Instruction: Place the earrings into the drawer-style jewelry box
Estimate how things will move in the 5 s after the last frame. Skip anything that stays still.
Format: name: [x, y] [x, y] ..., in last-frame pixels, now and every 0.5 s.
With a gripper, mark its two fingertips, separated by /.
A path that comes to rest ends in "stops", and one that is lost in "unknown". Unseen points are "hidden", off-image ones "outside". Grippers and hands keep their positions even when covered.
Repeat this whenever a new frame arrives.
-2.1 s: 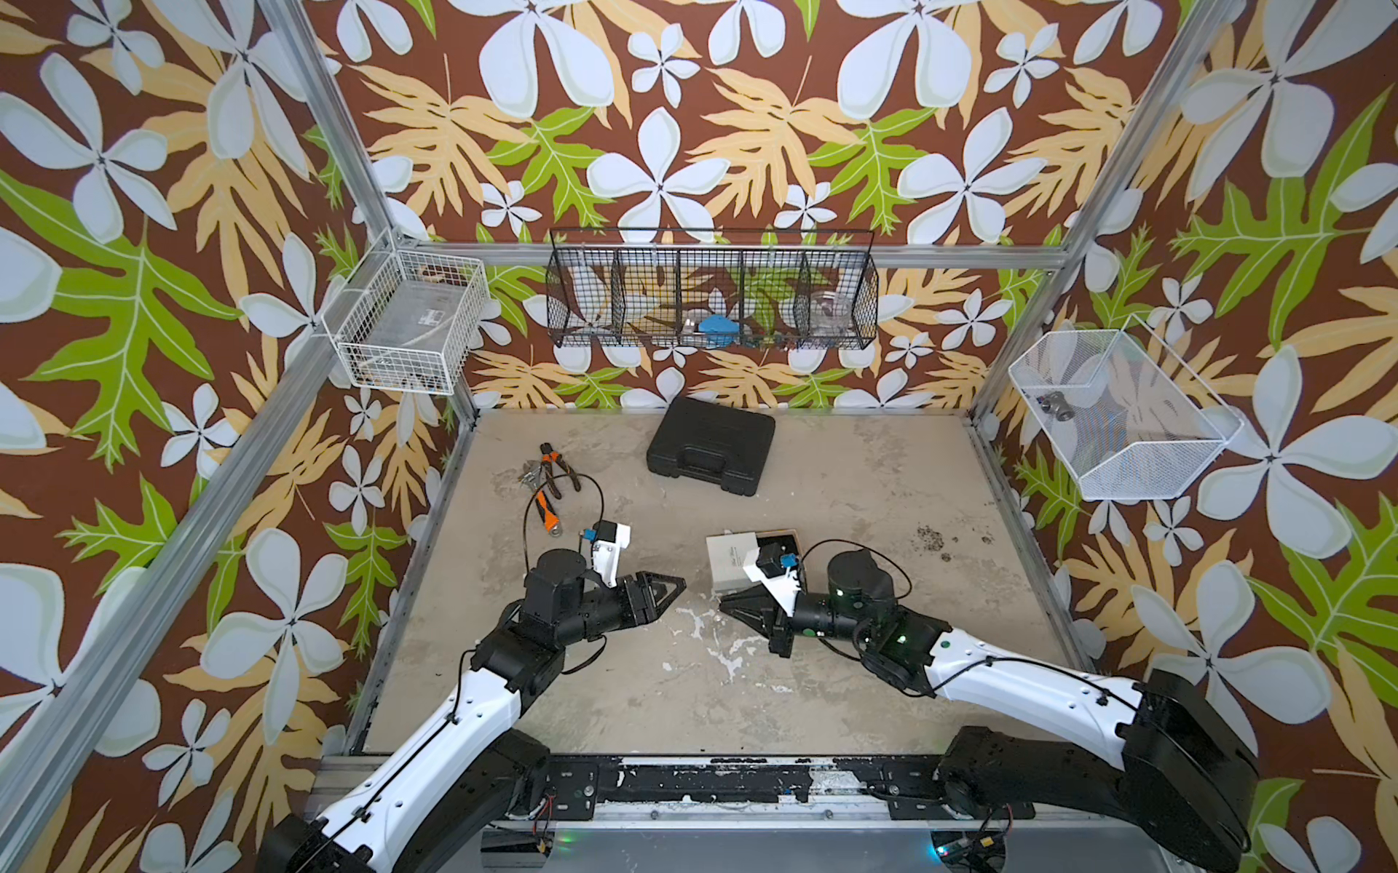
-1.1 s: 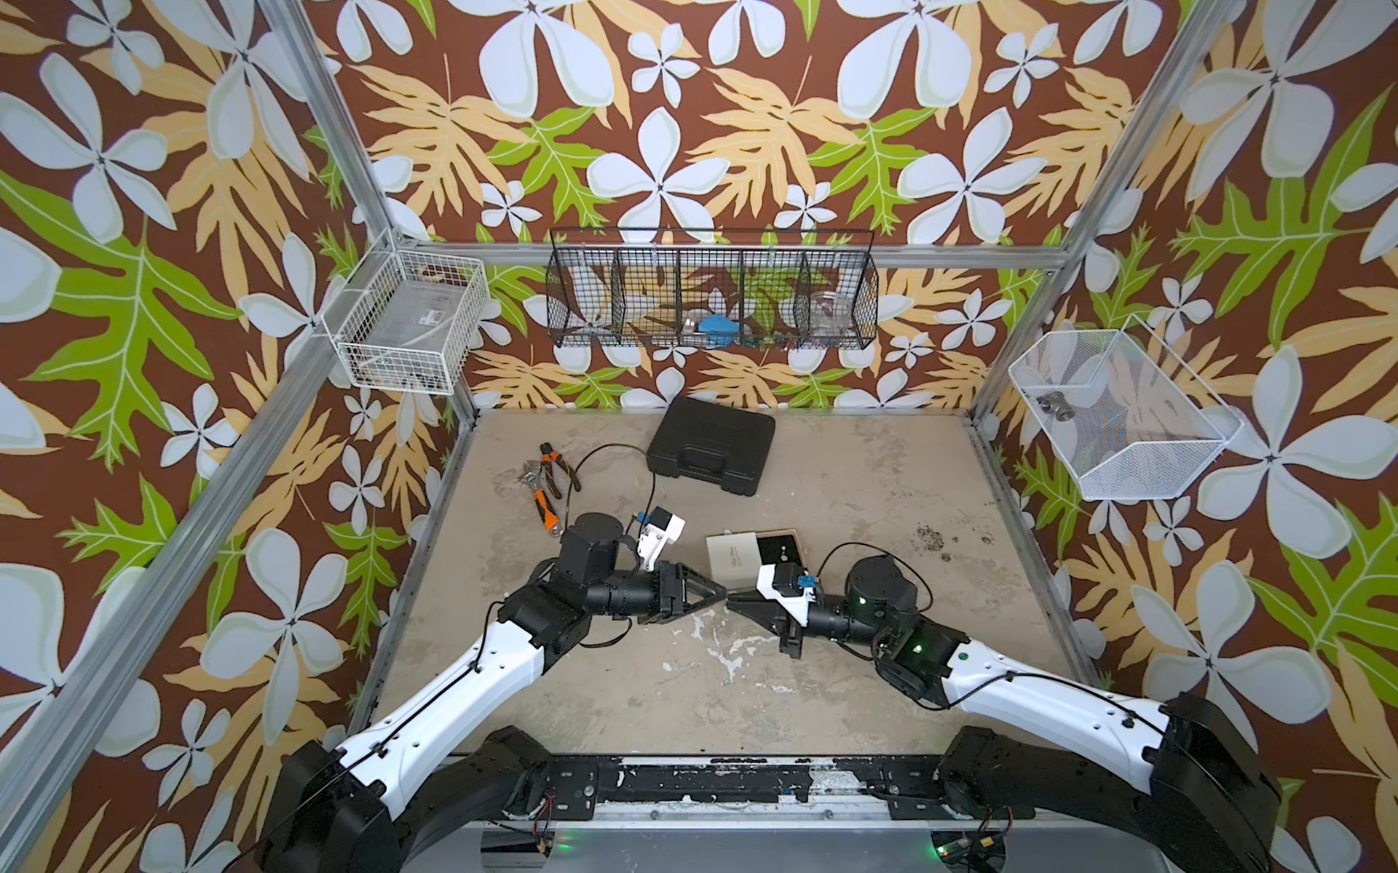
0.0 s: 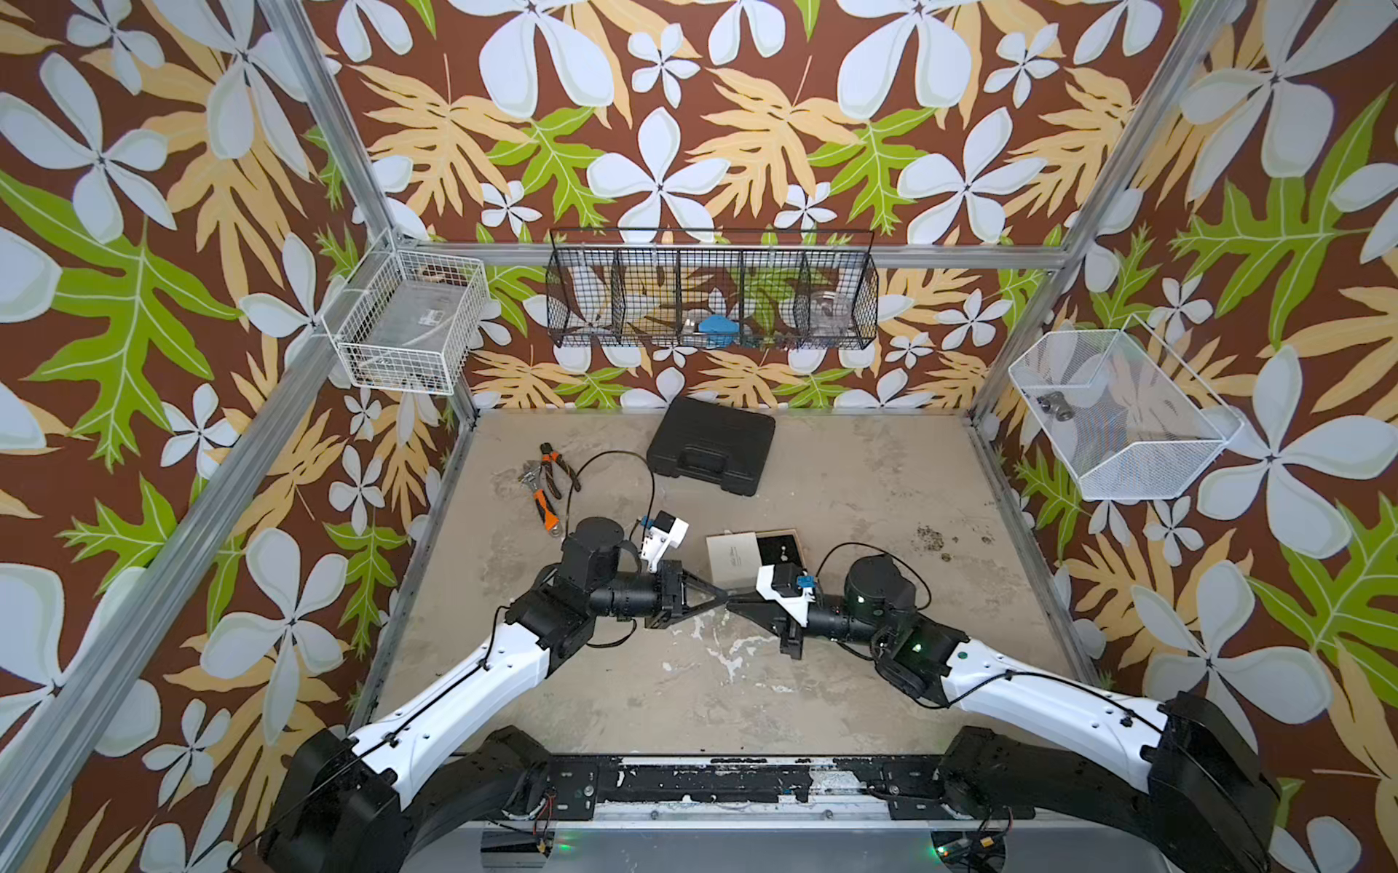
robot's left gripper: [726, 598]/[726, 598] [725, 599]/[726, 598] [723, 595]/[724, 595] [720, 585]/[721, 585] [720, 579]/[720, 578] [720, 577]/[720, 577] [720, 577]/[720, 576] [720, 576]/[720, 576] [720, 576]/[720, 576] [719, 577]/[719, 576] [704, 569]/[708, 558]
robot's right gripper: [727, 607]/[728, 603] [728, 607]/[729, 602] [733, 605]/[735, 593] [742, 604]/[749, 585] [732, 600]/[742, 577] [727, 591]/[737, 571] [726, 587]/[733, 572] [724, 589]/[730, 576] [723, 586]/[728, 576] [726, 582]/[728, 579] [737, 575]/[738, 572]

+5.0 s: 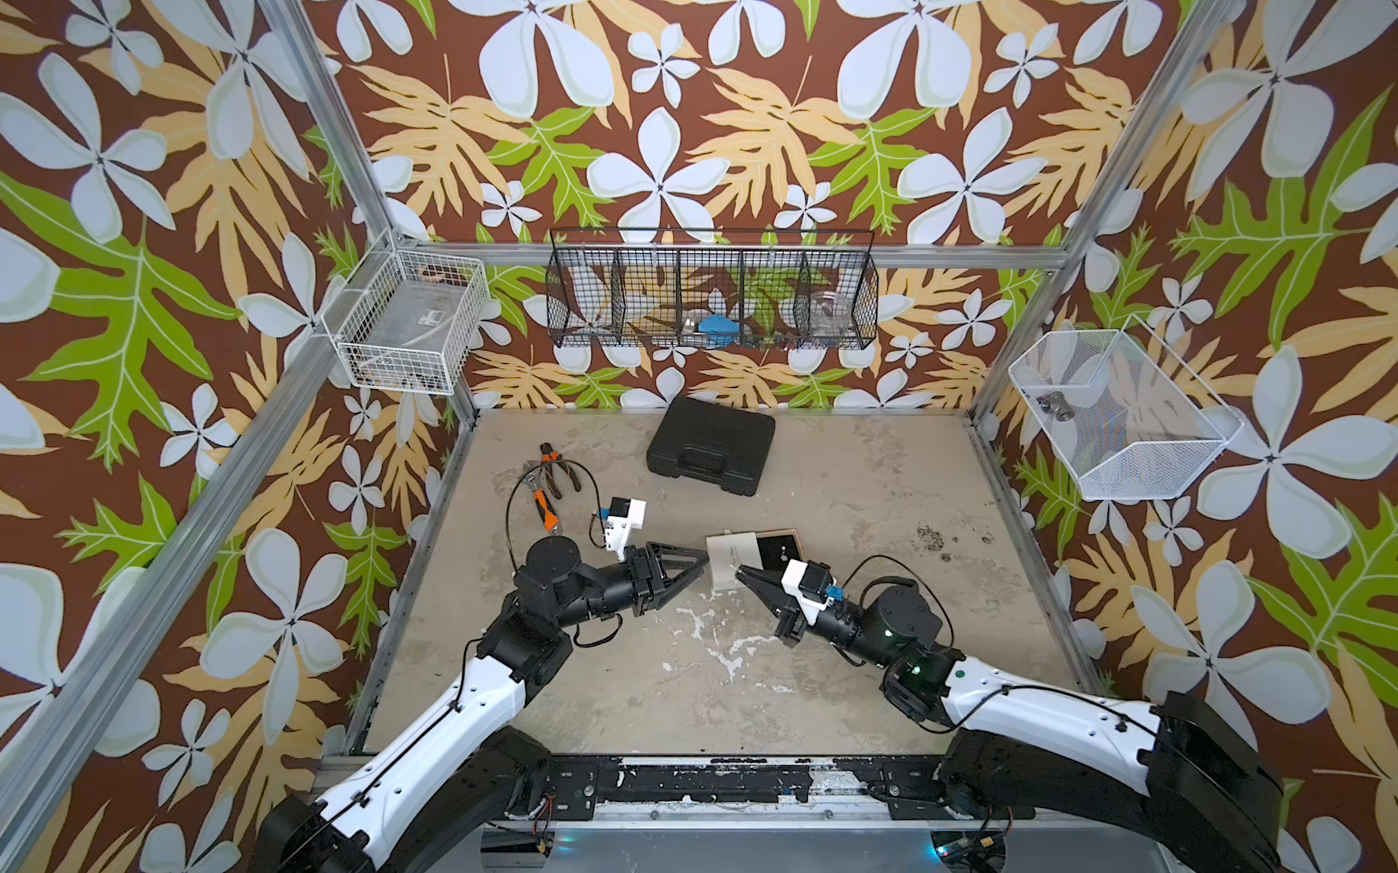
robot's left gripper: [702, 566]/[706, 556] [687, 573]/[696, 563] [679, 580]/[689, 571] stops
robot's right gripper: [738, 572]/[740, 570] [780, 532]/[781, 531] [785, 558]/[787, 557] [776, 560]/[778, 559] [772, 556]/[773, 555] [771, 555]/[773, 554] [771, 556]/[772, 555] [769, 555]/[770, 554] [768, 554]/[769, 553] [765, 554]/[769, 552] [763, 544]/[771, 539]

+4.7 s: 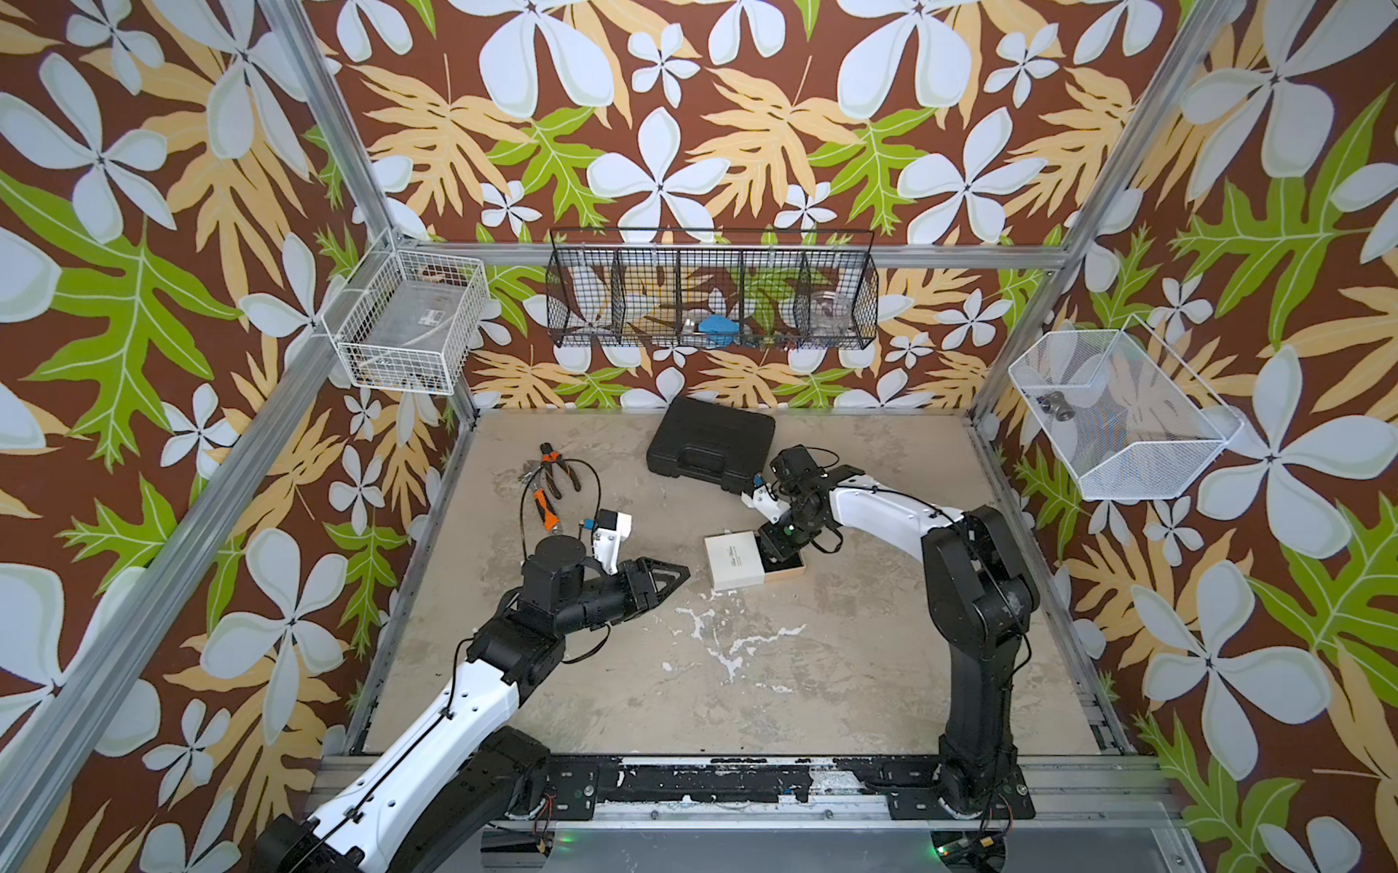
robot's left gripper: [676, 579]/[688, 572] [676, 580]/[688, 572] [673, 571]/[692, 562] [680, 561]/[709, 547] [706, 558]/[731, 545] [713, 555]/[736, 541] [716, 553]/[739, 540] [716, 553]/[739, 541] [693, 535]/[722, 521] [550, 520]/[604, 504] [492, 550]/[547, 530]
robot's right gripper: [764, 553]/[770, 549] [766, 540]/[774, 535] [815, 530]/[829, 529] [807, 540]/[817, 542] [791, 541]/[802, 543] [772, 549]/[784, 550] [759, 550]/[771, 552] [757, 547]/[769, 548] [767, 538]/[779, 539] [858, 500]/[895, 503] [910, 534]/[964, 546]

